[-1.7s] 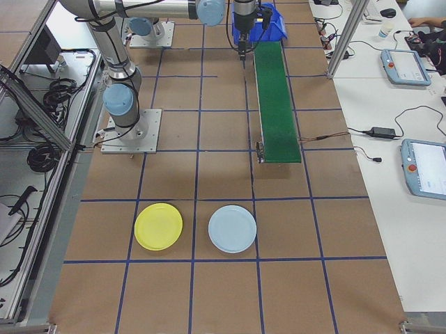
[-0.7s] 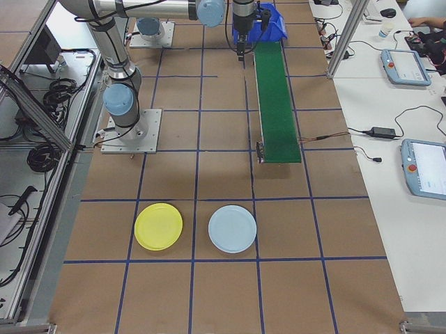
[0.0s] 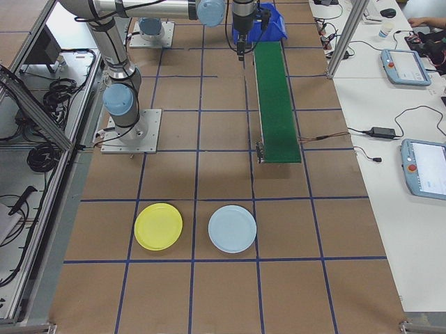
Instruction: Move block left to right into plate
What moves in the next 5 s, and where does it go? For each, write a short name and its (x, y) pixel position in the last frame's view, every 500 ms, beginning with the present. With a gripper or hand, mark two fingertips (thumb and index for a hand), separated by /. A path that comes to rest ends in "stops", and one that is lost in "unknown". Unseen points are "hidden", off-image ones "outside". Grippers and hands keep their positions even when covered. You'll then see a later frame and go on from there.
purple block: hidden hidden hidden hidden hidden hidden hidden (265, 44) (266, 47) (267, 51) (268, 55)
robot's left gripper: outside/(251, 1) (246, 5)/(247, 13) (245, 12)/(246, 20) (243, 25)/(244, 30) (251, 18)/(251, 21) outside (269, 18)/(269, 22) (270, 36)/(269, 46) (273, 28)/(273, 38) (275, 1)/(277, 10) (272, 5)/(274, 13)

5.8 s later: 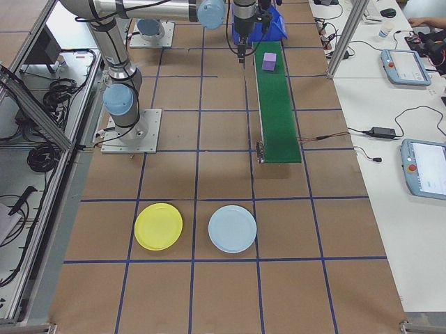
purple block: (269, 61) (270, 66) (271, 70) (272, 74) (272, 79) (273, 84) (273, 89) (274, 94) (274, 99) (275, 103) (275, 108)
yellow block: hidden (266, 14) (267, 21) (268, 29) (268, 35) (268, 41) (268, 46) (269, 50) (270, 53) (271, 57) (271, 61)
robot's left gripper: (264, 26)/(265, 30) (267, 20)/(267, 23) (273, 3)/(273, 5) (269, 27)/(269, 29) (269, 38)/(268, 44) (270, 30)/(270, 38) (258, 4)/(259, 14) outside outside stops
robot's right gripper: (245, 48)/(242, 63) (241, 55)/(237, 69) (236, 73)/(233, 86) (248, 79)/(245, 93) (263, 92)/(260, 106) (280, 113)/(281, 129) (284, 110)/(286, 127) (285, 106)/(282, 124) (282, 105)/(279, 123) (281, 108)/(281, 126) (285, 111)/(285, 129)

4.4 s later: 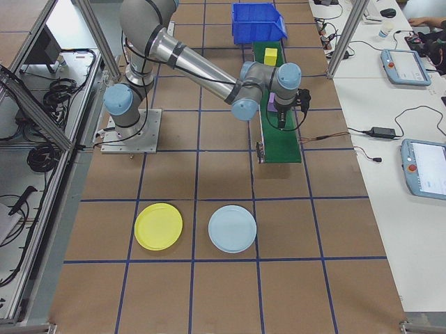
purple block: (275, 102) (275, 107) (276, 112) (277, 118) (277, 122) (278, 126) (278, 132) (279, 140) (266, 170) (244, 209) (236, 219)
yellow block: (270, 56) (271, 60) (272, 64) (272, 69) (273, 73) (274, 78) (275, 82) (275, 86) (276, 91) (276, 97) (277, 102)
human hand: (413, 25)/(408, 22) (413, 25)/(408, 22) (413, 25)/(408, 22) (413, 25)/(408, 22) (413, 25)/(408, 22) (413, 25)/(408, 22) (414, 24)/(409, 21) (416, 22)/(412, 19) (423, 16)/(418, 13) (428, 10)/(424, 7) (418, 16)/(414, 13)
robot's right gripper: (281, 107)/(280, 125) (284, 111)/(284, 129) (284, 110)/(283, 128) (283, 109)/(282, 128) (283, 110)/(281, 129) (282, 113)/(280, 131) (277, 125)/(276, 133) (277, 132)/(276, 139) (271, 164)/(271, 172) (241, 207)/(240, 215) (231, 213)/(230, 236)

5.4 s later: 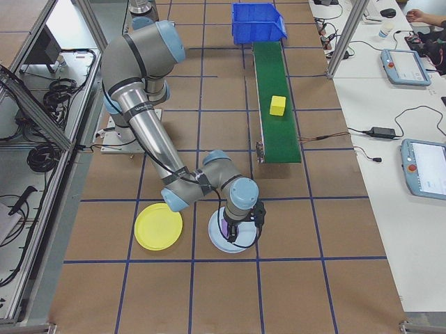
yellow block: (277, 106) (278, 111) (279, 116) (279, 122) (280, 126) (280, 130) (278, 135) (273, 141) (268, 147) (245, 166) (200, 202)
robot's right gripper: (231, 213)/(230, 236) (253, 188)/(253, 210) (277, 147)/(277, 166) (287, 118)/(288, 136) (287, 118)/(287, 136) (286, 120)/(285, 138) (283, 126)/(283, 138) (283, 129)/(283, 138) (279, 136)/(280, 145) (257, 164)/(260, 174) (212, 211)/(211, 225)

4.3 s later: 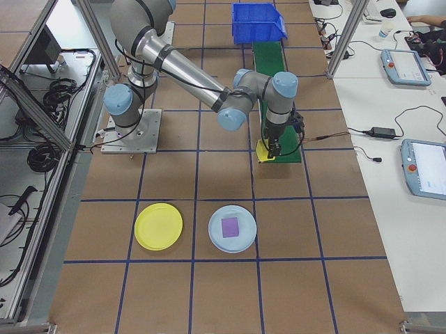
yellow block: (266, 150) (220, 186) (175, 221) (162, 227) (158, 226) stops
robot's right gripper: (267, 148)/(270, 157) (237, 191)/(238, 203) (183, 222)/(180, 237) (163, 220)/(154, 240) (167, 217)/(158, 238) (179, 214)/(171, 236) (221, 171)/(215, 193) (237, 127)/(231, 145) (232, 84)/(228, 100) (228, 56)/(230, 70) (224, 46)/(227, 60)

